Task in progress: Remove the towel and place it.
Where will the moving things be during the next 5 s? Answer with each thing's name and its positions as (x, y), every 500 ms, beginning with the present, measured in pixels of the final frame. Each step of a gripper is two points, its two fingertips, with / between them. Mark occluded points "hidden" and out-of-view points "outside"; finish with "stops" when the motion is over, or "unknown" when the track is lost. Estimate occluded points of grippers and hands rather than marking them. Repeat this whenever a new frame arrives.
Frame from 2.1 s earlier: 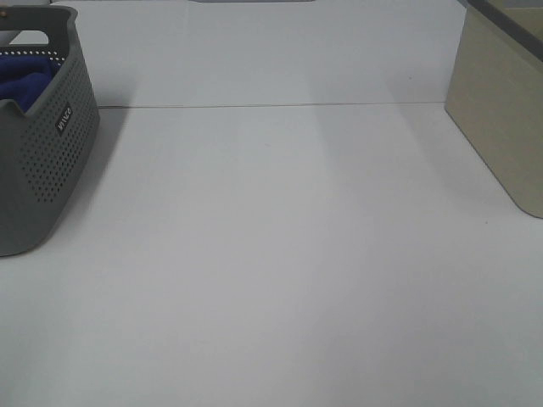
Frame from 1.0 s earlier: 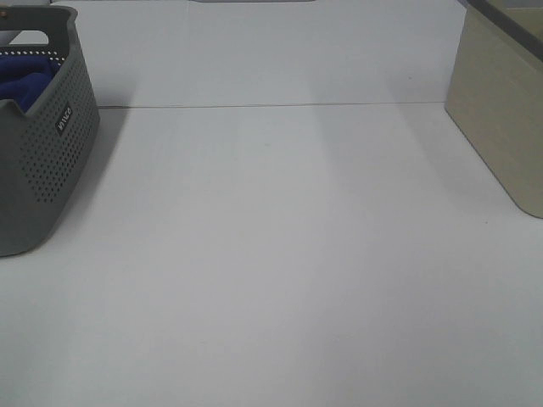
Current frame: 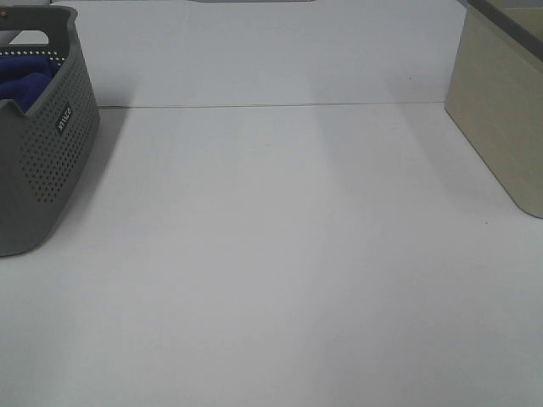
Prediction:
blue towel: (24, 81) (24, 81) (24, 81) (24, 81) (24, 81) (24, 81) (24, 81) (24, 81) (24, 81) (24, 74) (26, 61)

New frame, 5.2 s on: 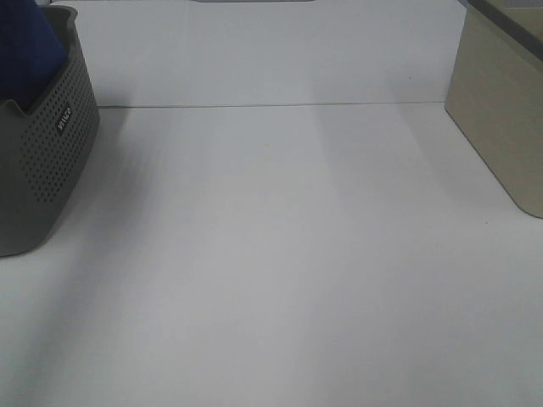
blue towel: (26, 56) (78, 69) (131, 83) (170, 89) (182, 84) (189, 88) (200, 92) (204, 94) (211, 90) (244, 66) (268, 77)
right gripper: outside outside outside (345, 120)/(357, 87) (294, 122)/(305, 90) (266, 144)/(282, 108) (258, 151)/(273, 126) (266, 143)/(272, 135) (294, 138)/(298, 133) (384, 68)/(384, 62) outside

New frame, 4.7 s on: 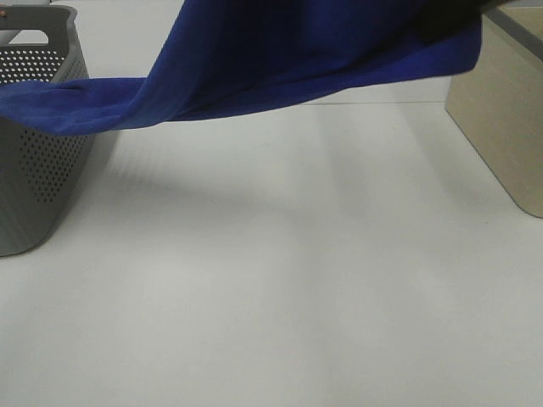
blue towel: (258, 56) (273, 87) (319, 93) (305, 93) (294, 85) (286, 78) (278, 71) (283, 68) (282, 65) (267, 62) (283, 67)

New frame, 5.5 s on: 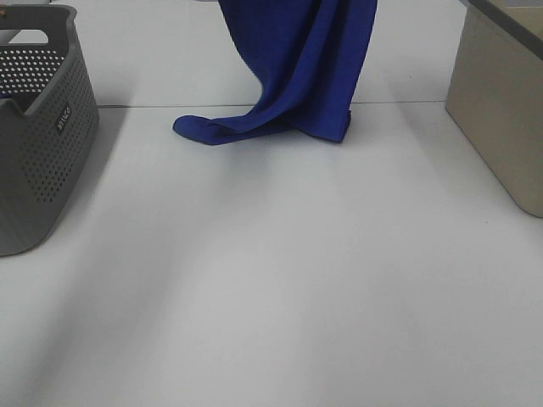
blue towel: (299, 71) (287, 70) (271, 70) (246, 83) (250, 116) (260, 193) (270, 270) (270, 289) stops

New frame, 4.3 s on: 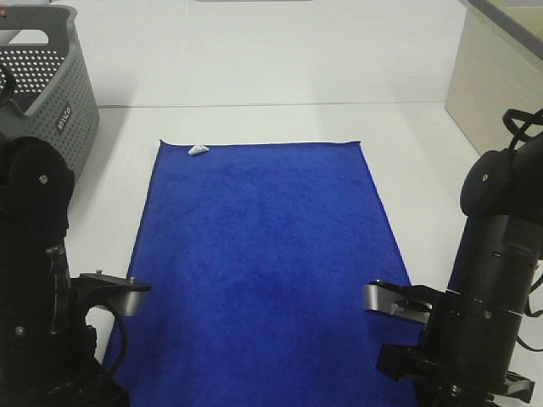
left gripper: outside outside outside outside (101, 315)/(148, 338) (115, 209)/(160, 224) (125, 131)/(167, 139) (123, 136)/(162, 139) (117, 144)/(156, 148) (119, 154)/(157, 157) (121, 167)/(158, 170)
right gripper: outside outside outside outside (396, 326)/(448, 317) (392, 206)/(441, 202) (387, 121)/(432, 119) (376, 132)/(418, 129) (369, 145)/(408, 143) (367, 150)/(405, 150) (366, 154)/(402, 156)

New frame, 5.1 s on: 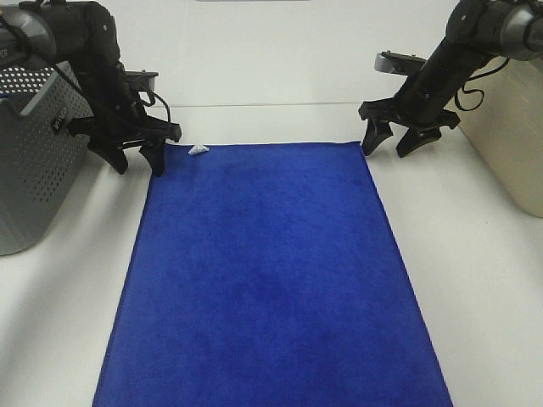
blue towel: (269, 288) (269, 288) (269, 288) (269, 288) (269, 288) (270, 289) (270, 289) (270, 288) (270, 280) (269, 270) (268, 261)
left gripper: (121, 172)/(158, 175) (123, 172)/(160, 174) (137, 171)/(173, 169) (145, 169)/(180, 166) (155, 166)/(190, 163) (175, 164)/(209, 163) (190, 165)/(199, 165) (194, 163)/(199, 163) (201, 142)/(206, 141) (210, 116)/(215, 114) (217, 94)/(222, 91)
right gripper: (366, 154)/(401, 156) (359, 152)/(391, 157) (355, 152)/(386, 157) (350, 150)/(381, 157) (336, 148)/(367, 154) (330, 149)/(357, 152) (342, 152)/(350, 153) (344, 151)/(349, 153) (338, 126)/(342, 129) (330, 96)/(334, 100) (323, 69)/(327, 74)

